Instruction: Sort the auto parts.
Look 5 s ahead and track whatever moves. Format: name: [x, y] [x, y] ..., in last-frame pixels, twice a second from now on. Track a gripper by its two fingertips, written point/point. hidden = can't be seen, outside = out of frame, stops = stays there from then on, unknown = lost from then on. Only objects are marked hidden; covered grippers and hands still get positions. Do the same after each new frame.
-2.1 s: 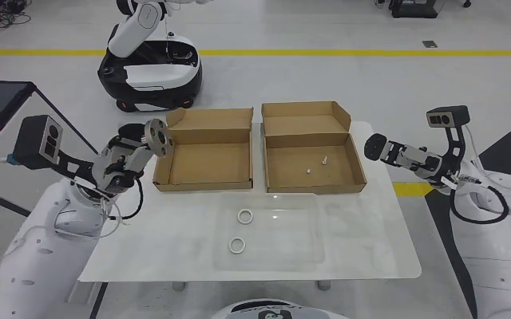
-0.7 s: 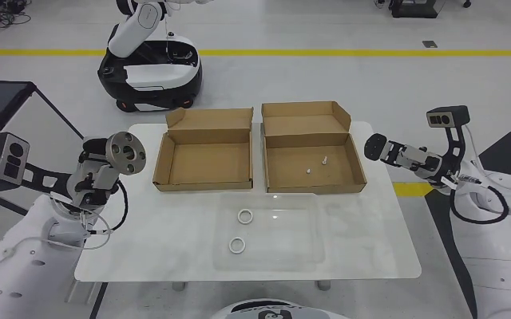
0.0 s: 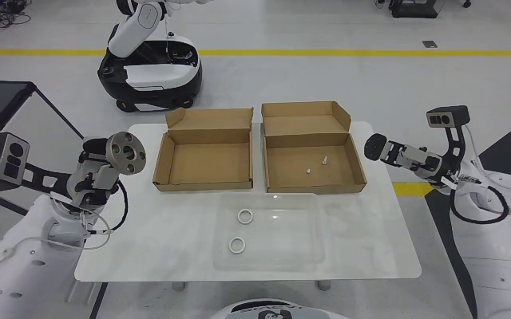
metal flange: [125, 153] [125, 153] [125, 153] [109, 142] [131, 145] [132, 145] [128, 142] [159, 130] [204, 109] [225, 85] [229, 106]
robot's left gripper: [117, 143]/[116, 158] [117, 143]/[116, 158] [117, 143]/[116, 158] [102, 132]/[99, 147] [116, 131]/[114, 145] [128, 137]/[126, 151] [115, 134]/[112, 149] [158, 120]/[159, 130] [201, 101]/[204, 110] [219, 77]/[224, 84] [220, 110]/[225, 116]

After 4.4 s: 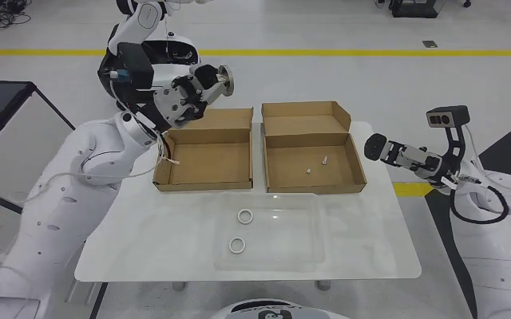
metal flange: [224, 81] [228, 102] [232, 124] [233, 140] [231, 154] [230, 162] stops
robot's left gripper: [218, 73]/[223, 81] [219, 107]/[224, 113] [232, 122]/[236, 127] [228, 139]/[232, 144] [228, 154]/[231, 159] [229, 156]/[233, 162] [223, 131]/[242, 163] [221, 125]/[241, 161] [221, 125]/[241, 161] [220, 122]/[240, 159] [220, 129]/[231, 170]

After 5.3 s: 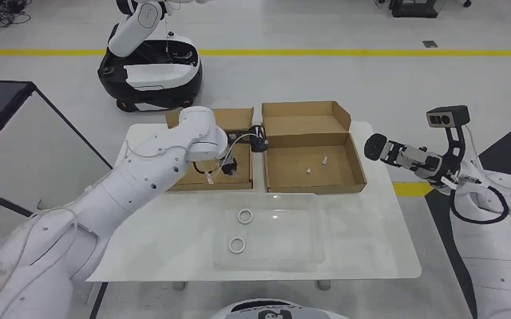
robot's left gripper: [230, 137]/[235, 180] [232, 150]/[231, 196] [238, 166]/[234, 213] [237, 172]/[233, 219] [241, 175]/[237, 221] [238, 190]/[232, 238] [239, 190]/[232, 238] [244, 203]/[237, 253] [245, 204]/[241, 246] [242, 222]/[241, 245] [238, 225]/[237, 247]

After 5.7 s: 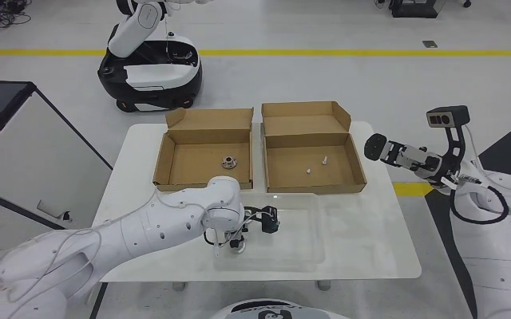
white plastic ring: [237, 246] [237, 246] [237, 246] [241, 244] [248, 228] [257, 217] [256, 194] [250, 179] [248, 176] [247, 171] [230, 149]
robot's left gripper: [238, 228]/[238, 248] [238, 230]/[238, 247] [238, 232]/[238, 248] [239, 238]/[239, 238] [246, 221]/[246, 222] [262, 213]/[262, 213] [265, 185]/[265, 186] [252, 169]/[252, 170] [252, 169]/[252, 170] [254, 165]/[254, 166] [245, 147]/[245, 147]

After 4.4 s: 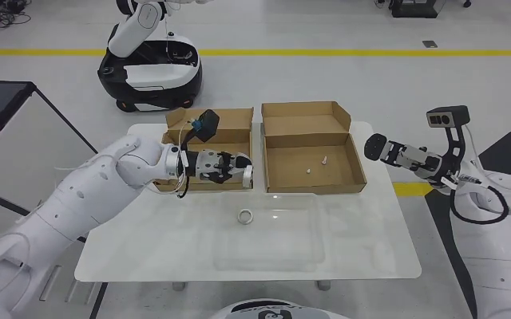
white plastic ring: [248, 176] [237, 153] [200, 141] [182, 144] [184, 151] [181, 152] [179, 153] [175, 152] [200, 138] [226, 122] [237, 117]
robot's left gripper: [252, 169]/[252, 170] [250, 149]/[249, 150] [192, 123]/[191, 123] [188, 131]/[187, 132] [209, 147]/[208, 148] [201, 148]/[200, 149] [203, 149]/[203, 150] [188, 141]/[187, 141] [204, 124]/[204, 124] [251, 95]/[251, 95] [232, 117]/[232, 117]

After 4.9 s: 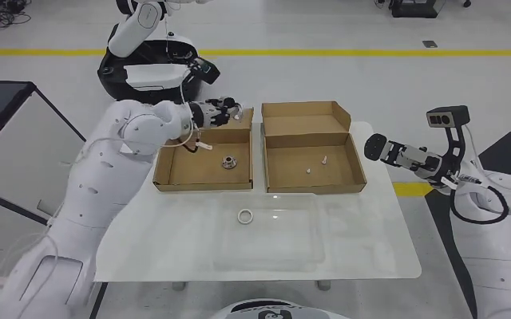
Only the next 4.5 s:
white plastic ring: [238, 112] [231, 135] [221, 155] [216, 158] [211, 162] [212, 162] [212, 163] [212, 163] hidden hidden
robot's left gripper: [236, 109]/[236, 109] [225, 137]/[225, 138] [217, 153]/[217, 153] [210, 157]/[211, 157] [205, 160]/[205, 161] [203, 162]/[208, 164] [198, 134]/[229, 156] [218, 132]/[241, 167] [243, 145]/[256, 191] [250, 155]/[258, 203]

